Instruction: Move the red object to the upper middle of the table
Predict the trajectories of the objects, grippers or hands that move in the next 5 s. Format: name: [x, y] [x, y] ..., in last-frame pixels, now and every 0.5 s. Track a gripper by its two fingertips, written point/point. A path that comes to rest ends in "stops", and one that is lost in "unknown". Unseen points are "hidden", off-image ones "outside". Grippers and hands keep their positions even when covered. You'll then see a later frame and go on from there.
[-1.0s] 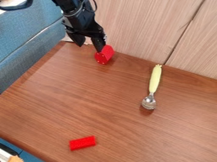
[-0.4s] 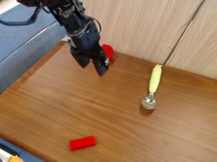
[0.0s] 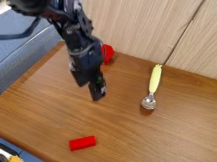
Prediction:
red rectangular block: [82, 143] [82, 143] [83, 138] [83, 130] [83, 130] [92, 108] [113, 78] [126, 64] [128, 65] [129, 66] [130, 67]
black robot gripper: [81, 87]/[95, 101] [77, 117]/[86, 138] [81, 128]/[86, 145] [84, 125]/[87, 138] [84, 125]/[87, 137] [91, 103]/[97, 113] [111, 74]/[118, 82] [123, 61]/[131, 68] [123, 62]/[133, 70] [120, 63]/[135, 73] [119, 64]/[135, 74]

